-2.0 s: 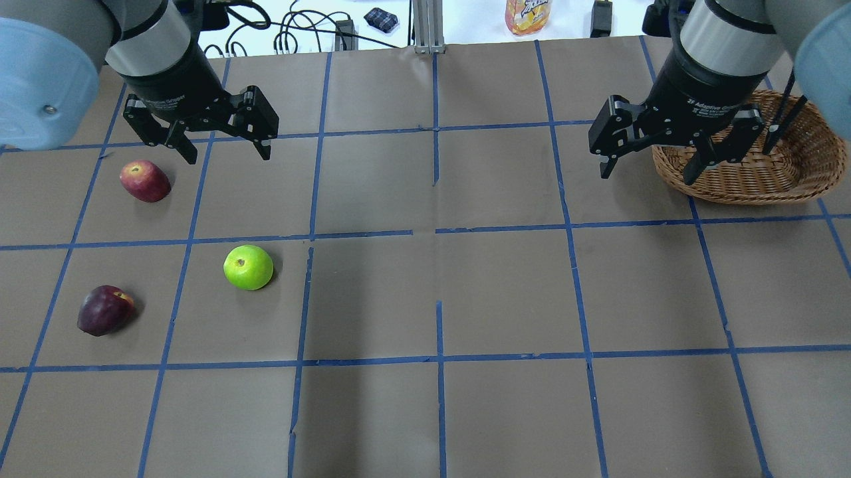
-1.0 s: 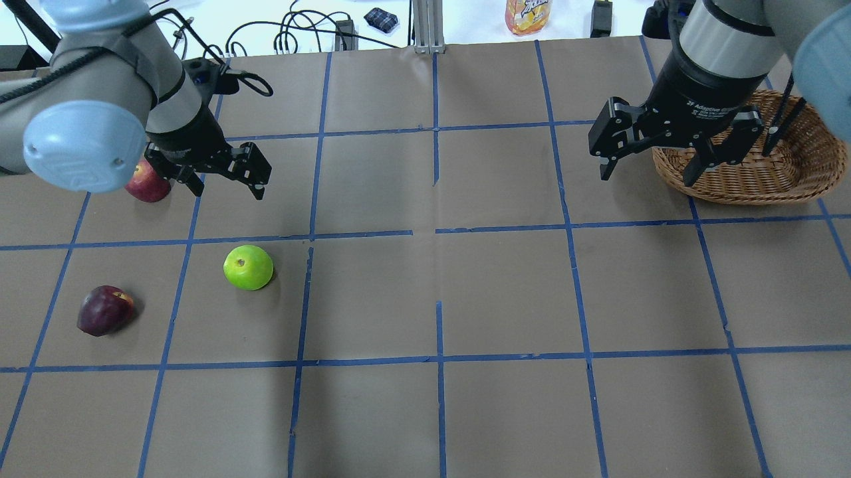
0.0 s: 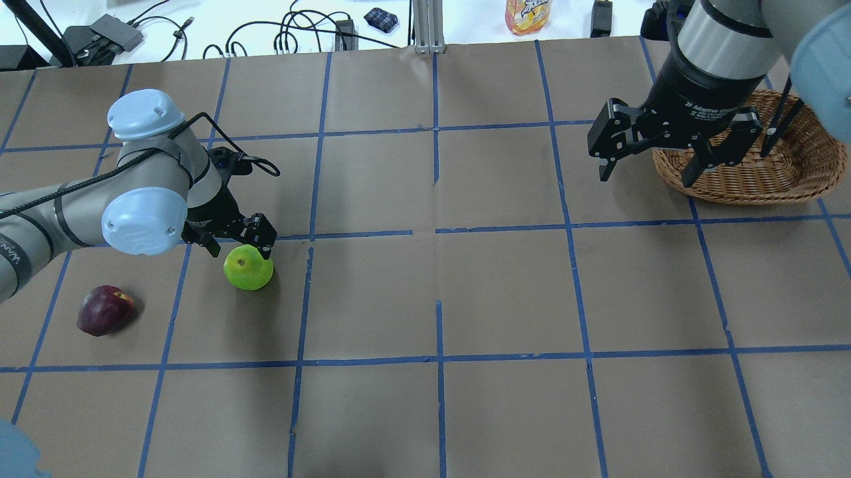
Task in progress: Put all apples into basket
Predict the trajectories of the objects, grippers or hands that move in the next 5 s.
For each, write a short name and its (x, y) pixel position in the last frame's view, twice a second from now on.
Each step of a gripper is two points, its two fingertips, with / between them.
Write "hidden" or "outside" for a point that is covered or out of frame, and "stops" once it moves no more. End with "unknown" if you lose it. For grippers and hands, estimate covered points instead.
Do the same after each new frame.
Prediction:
green apple: (249, 267) (252, 260) (260, 244) (332, 211) (414, 219) (427, 224) stops
robot's left gripper: (224, 255)/(270, 257) (225, 266)/(269, 269) (241, 248)/(282, 245) (320, 207)/(360, 195) (397, 227)/(436, 216) (407, 227)/(449, 213) (379, 199)/(426, 184) (255, 180)/(308, 177) (143, 183)/(195, 189) (113, 150)/(160, 162) (107, 162)/(149, 174)
robot's right gripper: (606, 175)/(681, 181) (605, 173)/(680, 179) (605, 172)/(681, 178) (605, 172)/(680, 178) (604, 172)/(679, 178) (600, 173)/(673, 179) (587, 178)/(654, 185) (532, 166)/(592, 170) (458, 178)/(512, 183) (421, 194)/(471, 200) (407, 212)/(454, 218)

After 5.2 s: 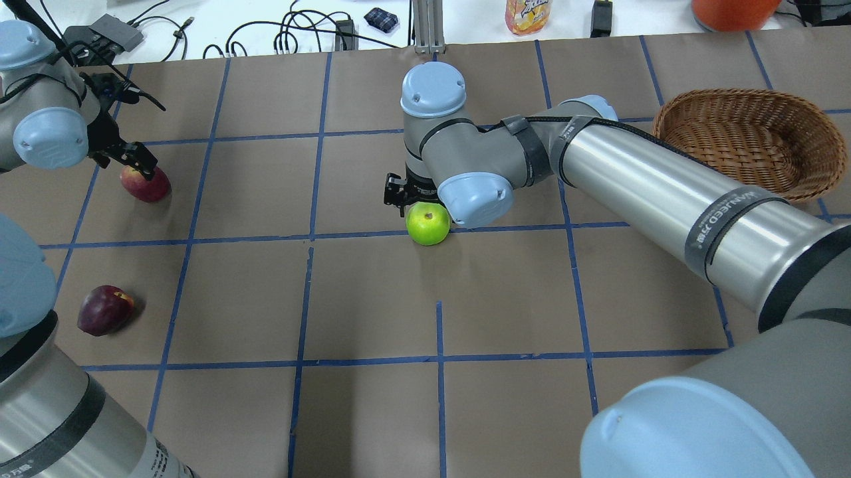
green apple: (428, 223) (440, 209) (452, 196) (490, 181) (599, 164) (708, 147) (788, 137) (790, 144) (793, 151) stops
red apple: (145, 181) (167, 177) (189, 174) (226, 177) (301, 198) (377, 220) (431, 235) stops
robot's left gripper: (111, 168)/(152, 178) (125, 178)/(163, 187) (151, 178)/(183, 183) (210, 174)/(247, 175) (322, 180)/(359, 176) (405, 218)/(443, 214) (407, 232)/(452, 228) (358, 197)/(409, 191) (229, 199)/(284, 205) (128, 239)/(176, 250) (71, 272)/(108, 292)
robot's right gripper: (407, 216)/(453, 221) (407, 223)/(452, 228) (408, 214)/(449, 218) (472, 166)/(517, 175) (610, 128)/(659, 135) (719, 129)/(768, 126) (763, 140)/(810, 132) (768, 150)/(813, 140) (775, 155)/(824, 143) (770, 148)/(820, 137) (671, 131)/(724, 124)

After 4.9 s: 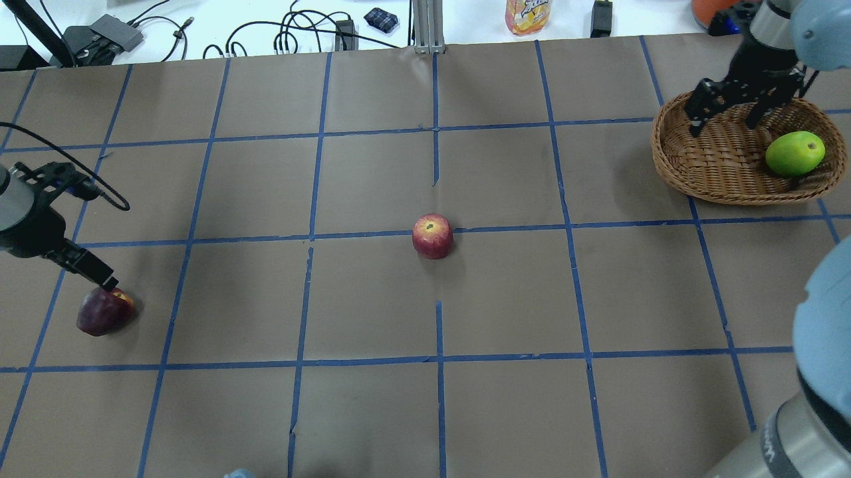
red apple: (432, 236) (432, 236) (432, 236) (432, 236) (432, 236) (431, 236) (435, 226) (528, 179) (648, 138) (724, 133) (746, 136)
dark purple apple: (106, 309) (106, 309) (109, 310) (107, 309) (138, 293) (181, 272) (258, 254) (347, 235) (412, 224) (432, 225) (435, 224)
robot's left gripper: (78, 264)/(117, 282) (76, 291)/(107, 318) (91, 298)/(119, 324) (99, 298)/(123, 319) (109, 275)/(139, 290) (157, 259)/(195, 267) (243, 250)/(285, 251) (330, 234)/(371, 231) (396, 221)/(434, 221) (412, 223)/(452, 223) (391, 201)/(440, 200)
robot's right gripper: (700, 133)/(752, 125) (558, 139)/(611, 139) (461, 178)/(511, 187) (419, 209)/(467, 218) (412, 221)/(459, 229) (411, 233)/(455, 240) (417, 232)/(454, 238) (481, 178)/(522, 186) (628, 137)/(674, 142) (706, 135)/(752, 132) (733, 143)/(776, 137)

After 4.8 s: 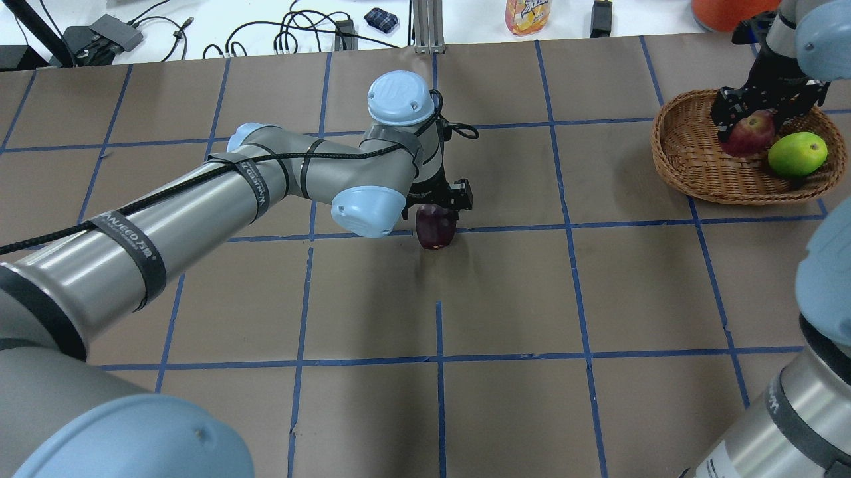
red apple: (747, 133) (745, 140) (743, 146) (742, 151) (742, 151) (742, 151) hidden hidden (742, 151) stops
robot's left gripper: (407, 213)/(454, 213) (344, 193)/(397, 191) (258, 214)/(321, 214) (216, 192)/(282, 193) (210, 169)/(277, 168) stops
robot's right gripper: (726, 137)/(770, 132) (729, 151)/(770, 145) (724, 156)/(765, 151) (725, 146)/(776, 141) (648, 128)/(703, 127) (511, 149)/(565, 154) (435, 180)/(485, 186) (418, 203)/(465, 209) (419, 217)/(464, 223) (418, 223)/(463, 228) (426, 208)/(464, 213)

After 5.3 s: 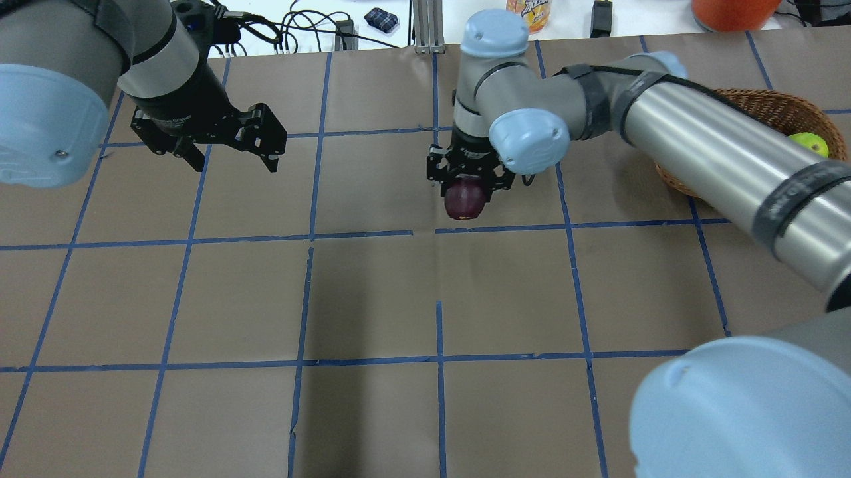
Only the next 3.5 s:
dark purple apple: (465, 195) (640, 148) (689, 140) (707, 140) (700, 150) (694, 159) stops
robot's right gripper: (471, 181)/(512, 188) (631, 145)/(676, 148) (689, 131)/(732, 127) (684, 141)/(725, 137) (682, 151)/(723, 147) (697, 147)/(748, 143) (662, 114)/(720, 111) (615, 143)/(682, 138)

